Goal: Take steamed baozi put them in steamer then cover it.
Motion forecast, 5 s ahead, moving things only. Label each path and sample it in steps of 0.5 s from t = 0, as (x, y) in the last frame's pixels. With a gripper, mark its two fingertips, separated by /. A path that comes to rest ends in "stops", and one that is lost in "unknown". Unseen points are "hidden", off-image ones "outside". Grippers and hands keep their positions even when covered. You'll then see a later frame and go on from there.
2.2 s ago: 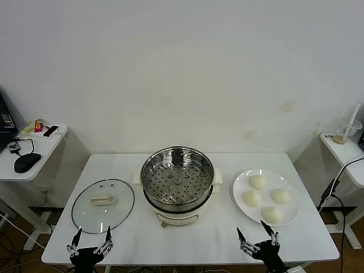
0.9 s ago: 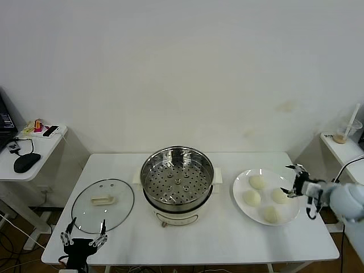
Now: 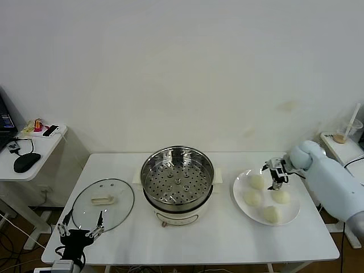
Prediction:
white baozi: (258, 182) (258, 182) (257, 182) (259, 173) (246, 150) (209, 141) (180, 154) (174, 161) stops
robot's left gripper: (72, 210)/(101, 211) (72, 208)/(101, 210) (73, 208)/(101, 210) (76, 206)/(103, 209) (78, 204)/(105, 207) (73, 205)/(101, 208) (69, 203)/(97, 205) (67, 202)/(96, 204) (67, 200)/(96, 202) (70, 194)/(99, 197) (68, 193)/(97, 195)
robot's right gripper: (262, 173)/(267, 191) (256, 174)/(261, 190) (258, 176)/(261, 188) (261, 161)/(264, 174) (235, 134)/(240, 148) (189, 138)/(198, 151) (169, 153)/(181, 162) (167, 158)/(180, 165) (167, 151)/(184, 162) (204, 136)/(216, 155) (253, 151)/(260, 172)

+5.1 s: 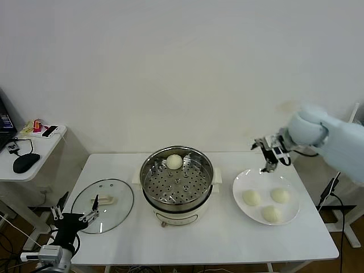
white baozi: (252, 198) (252, 198) (252, 198) (252, 198) (251, 196) (257, 181) (242, 151) (212, 159) (182, 167) (158, 174) (159, 175)
robot's left gripper: (68, 193)/(96, 195) (62, 194)/(92, 196) (59, 196)/(88, 198) (59, 197)/(88, 198) (58, 197)/(88, 198) (61, 194)/(91, 196) (65, 192)/(94, 195) (62, 191)/(92, 194) (65, 190)/(94, 193) stops
robot's right gripper: (257, 160)/(264, 180) (259, 182)/(264, 201) (251, 187)/(256, 205) (250, 191)/(254, 207) (251, 190)/(255, 203) (257, 169)/(260, 183) (230, 144)/(233, 159) (180, 154)/(183, 170) (159, 167)/(161, 181) (159, 168)/(162, 186) (167, 158)/(172, 177)

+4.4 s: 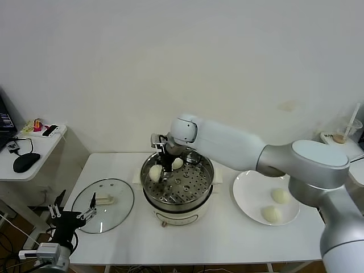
robot's left gripper: (65, 191)/(94, 193) (66, 190)/(95, 193) (68, 189)/(96, 192) (72, 191)/(101, 194) (76, 194)/(104, 197) (75, 195)/(103, 199) stops
robot's right gripper: (159, 169)/(161, 185) (164, 161)/(169, 180) (190, 143)/(198, 163) (242, 157)/(252, 177) (269, 190)/(278, 211) (275, 201)/(283, 223) (272, 206)/(279, 225) (271, 209)/(276, 223) (274, 208)/(280, 223) (275, 208)/(280, 223) (271, 203)/(277, 223)

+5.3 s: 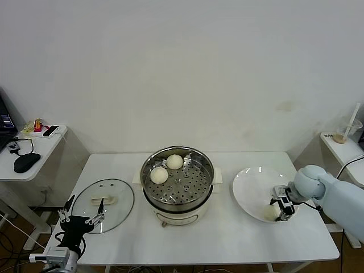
white baozi: (272, 212) (274, 208) (268, 178) (225, 153) (186, 168) (170, 186) stops
robot's left gripper: (74, 196)/(102, 199) (74, 196)/(102, 199) (74, 195)/(102, 198) (69, 197)/(97, 200) (64, 196)/(93, 198) (62, 196)/(91, 198) (62, 196)/(91, 197) (64, 193)/(92, 195) (70, 190)/(98, 193) (77, 191)/(104, 195) (75, 193)/(102, 196)
robot's right gripper: (271, 206)/(276, 221) (274, 201)/(278, 215) (265, 167)/(268, 181) (216, 143)/(222, 157) (177, 167)/(187, 179) (164, 183)/(176, 193) (164, 177)/(182, 190) (186, 158)/(201, 175) (246, 148)/(253, 169) (282, 171)/(286, 192) (286, 178)/(289, 198)

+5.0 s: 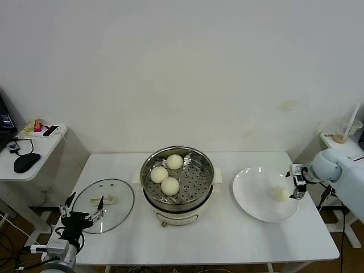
white baozi: (280, 194) (280, 194) (275, 185) (266, 171) (258, 157) (226, 145) (192, 157) (186, 168) stops
robot's right gripper: (286, 178)/(289, 198) (282, 184)/(284, 202) (281, 189)/(283, 202) (285, 183)/(286, 196) (269, 155)/(271, 170) (223, 139)/(224, 154) (192, 154)/(193, 169) (188, 162)/(189, 177) (188, 162)/(189, 179) (189, 153)/(188, 173) (195, 144)/(191, 165)

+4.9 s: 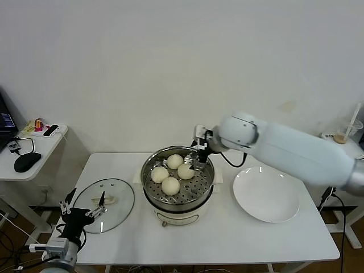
glass lid with cream handle: (103, 206) (103, 206) (103, 206) (103, 206) (103, 206) (103, 206) (103, 206) (102, 205) (101, 203) (90, 194) (76, 184)
robot's left gripper: (76, 189)/(103, 192) (78, 190)/(105, 192) (76, 190)/(102, 196) (88, 197)/(103, 211) (95, 190)/(102, 205) (96, 184)/(100, 199) (96, 181)/(100, 195) (97, 182)/(100, 192) (98, 186)/(99, 187) (86, 177)/(87, 178) (71, 161)/(72, 162)
robot's right gripper: (193, 147)/(190, 168) (207, 130)/(194, 150) (255, 140)/(232, 151) (309, 184)/(282, 185) (324, 204)/(294, 203) (330, 210)/(299, 208) (331, 212)/(299, 211) (328, 214)/(297, 212) (323, 210)/(292, 209) (317, 208)/(287, 208) (306, 209)/(278, 210)

